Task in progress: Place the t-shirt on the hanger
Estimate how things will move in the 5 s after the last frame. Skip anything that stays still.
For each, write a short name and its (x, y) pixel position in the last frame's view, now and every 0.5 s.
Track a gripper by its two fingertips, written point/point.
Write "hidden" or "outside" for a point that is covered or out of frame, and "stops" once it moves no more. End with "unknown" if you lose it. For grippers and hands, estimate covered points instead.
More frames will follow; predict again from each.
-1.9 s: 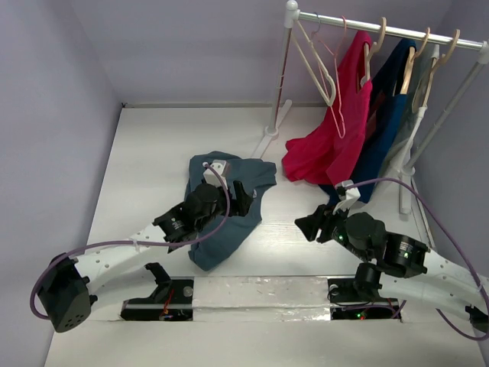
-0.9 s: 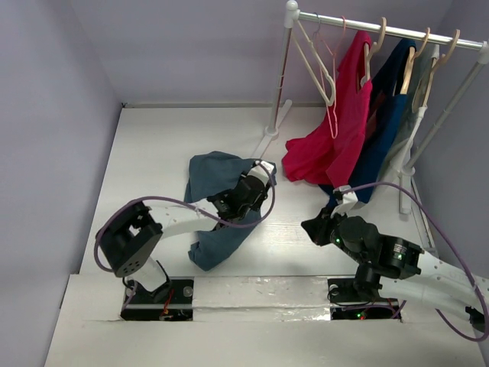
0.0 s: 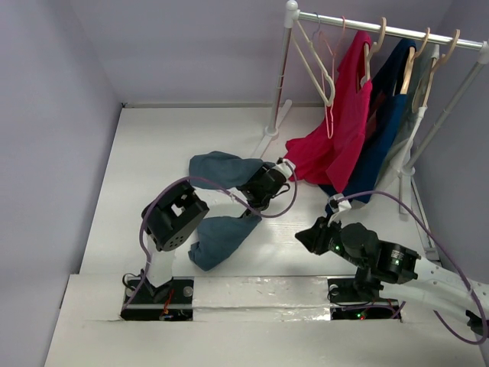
robot's left gripper: (257, 179)/(263, 184) (254, 177)/(261, 182) (259, 175)/(260, 176) (252, 174)/(257, 177) (253, 174)/(253, 174) (242, 163)/(242, 163) (244, 158)/(244, 158) (243, 170)/(246, 171) (248, 179)/(259, 185) (253, 179)/(254, 179) (250, 174)/(250, 174)
robot's right gripper: (295, 232)/(299, 231) (293, 232)/(297, 231) (292, 232)/(297, 230) (291, 232)/(298, 230) (290, 232)/(297, 230) (275, 226)/(285, 224) (257, 188)/(269, 186) (263, 184)/(274, 182) (287, 197)/(290, 197) (287, 204)/(291, 204) (274, 206)/(285, 205)

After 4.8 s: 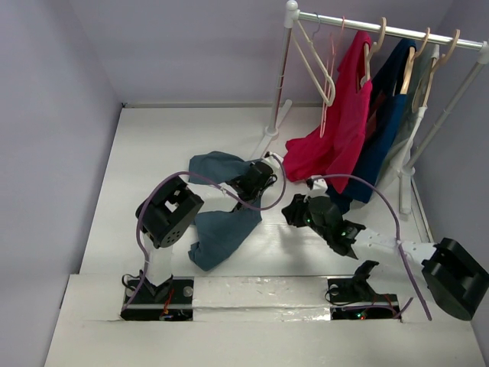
blue-grey t-shirt: (225, 203) (223, 203) (221, 203) (204, 199) (202, 214) (208, 226) stops
robot's left gripper: (253, 178)/(253, 178) (242, 157)/(242, 157) (230, 161)/(230, 161) (145, 127)/(145, 127) (211, 165)/(211, 165) (230, 165)/(230, 165) (236, 165)/(236, 165) (242, 174)/(242, 174) stops
robot's right gripper: (283, 208)/(290, 207) (259, 193)/(275, 191) (248, 176)/(248, 176) (182, 140)/(182, 140) (248, 186)/(248, 186) (259, 188)/(275, 181) (319, 87)/(320, 87) (344, 65)/(355, 68) (328, 67)/(342, 71) (327, 72)/(334, 74) (331, 75)/(331, 75)

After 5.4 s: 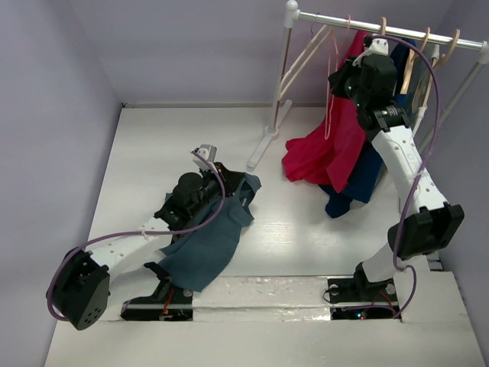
blue-grey t-shirt: (209, 228) (209, 228) (209, 226) (209, 224) (209, 224) (208, 222) (206, 218) (205, 207) (210, 199) (216, 196) (217, 196)
pink wire hanger: (335, 78) (341, 103) (309, 176) (307, 212) (289, 216) (270, 203) (256, 188) (233, 170) (239, 162) (248, 163) (247, 163)
robot's left gripper: (242, 173)/(242, 173) (241, 173)/(241, 173) (244, 166)/(244, 166) (245, 159)/(245, 159) (245, 158)/(245, 158) (235, 162)/(235, 162) (233, 164)/(233, 164) (232, 167)/(232, 167) (216, 142)/(229, 143) (227, 133)/(244, 131) (234, 138)/(248, 134)
robot's right gripper: (333, 75)/(334, 75) (339, 99)/(340, 99) (309, 173)/(310, 173) (312, 219)/(312, 219) (293, 214)/(294, 214) (272, 205)/(272, 205) (258, 190)/(259, 189) (234, 173)/(234, 172) (252, 157)/(252, 157) (258, 164)/(259, 164) (252, 167)/(252, 166)

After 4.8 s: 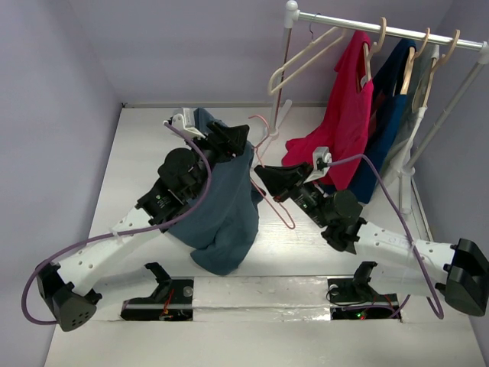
blue-grey t-shirt: (216, 196) (217, 196) (220, 193) (222, 190) (220, 186) (220, 186) (220, 187) (220, 184) (221, 178) (221, 176) (222, 185)
pink wire hanger: (250, 164) (242, 163) (239, 157) (237, 153) (231, 151) (231, 153) (232, 154) (232, 149) (235, 143) (237, 146) (234, 154)
robot's left gripper: (230, 130)/(246, 127) (235, 140)/(244, 136) (236, 140)/(238, 139) (238, 140)/(238, 140) (231, 141)/(232, 140) (233, 143)/(233, 143) (233, 143)/(234, 143) (233, 140)/(234, 139) (235, 125)/(235, 125) (233, 124)/(233, 124) (233, 144)/(233, 144)
robot's right gripper: (258, 164)/(258, 164) (245, 166)/(246, 166) (242, 169)/(243, 169) (239, 172)/(240, 171) (257, 183)/(269, 173) (260, 205)/(270, 196) (251, 203)/(260, 194) (253, 196)/(253, 196) (258, 213)/(258, 213) (266, 215)/(266, 215) (253, 220)/(265, 210)

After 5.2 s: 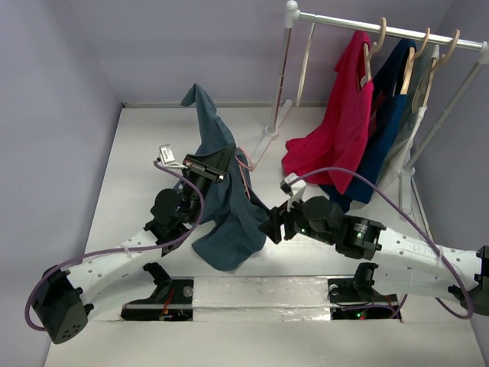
blue-grey t-shirt: (223, 190) (224, 190) (224, 191) (224, 191) (224, 191) (228, 195) (243, 206) (262, 218) (266, 219) (269, 219) (271, 219)
pink wire hanger: (232, 157) (234, 158) (235, 159) (236, 160) (237, 160) (240, 163) (256, 176) (279, 189) (285, 187) (288, 188) (292, 189)
robot's left gripper: (231, 145)/(231, 145) (233, 146)/(233, 146) (234, 147)/(234, 147) (236, 149)/(236, 149) (236, 147)/(236, 147) (238, 150)/(239, 150) (219, 144)/(230, 138) (215, 141)/(225, 139) (230, 152)/(241, 152) (237, 141)/(244, 141) (243, 139)/(243, 139)
robot's right gripper: (259, 224)/(273, 213) (263, 230)/(279, 218) (257, 218)/(264, 212) (253, 208)/(256, 205) (247, 196)/(250, 194) (244, 188)/(245, 187) (269, 206)/(270, 205) (287, 221)/(288, 220) (292, 219)/(293, 218) (295, 219)/(296, 218) (297, 220)/(298, 219)

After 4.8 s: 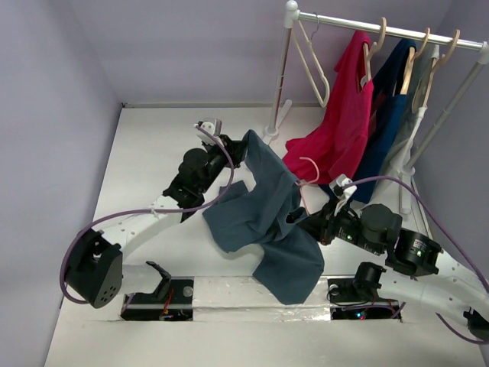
blue-grey t-shirt: (270, 219) (272, 218) (273, 212) (283, 216) (295, 217) (302, 216) (301, 208) (308, 189) (315, 166) (319, 148) (322, 130)
pink wire hanger: (290, 188) (294, 190) (304, 186) (301, 182) (299, 175) (318, 174) (322, 161) (335, 139) (346, 109) (347, 83) (350, 62)
robot's left gripper: (242, 142)/(243, 142) (225, 132)/(225, 132) (182, 129)/(182, 129) (179, 131)/(191, 126) (224, 136)/(235, 137) (230, 141)/(243, 145) (228, 149)/(245, 155) (219, 151)/(240, 159) (213, 153)/(235, 161) (205, 157)/(228, 165) (205, 160)/(228, 167)
robot's right gripper: (296, 219)/(297, 218) (300, 222)/(301, 221) (312, 220)/(313, 219) (322, 205)/(323, 204) (309, 199)/(310, 198) (332, 204)/(333, 203) (332, 182)/(334, 181) (351, 157)/(353, 157) (351, 133)/(353, 132) (355, 99)/(357, 99) (358, 79)/(360, 79)

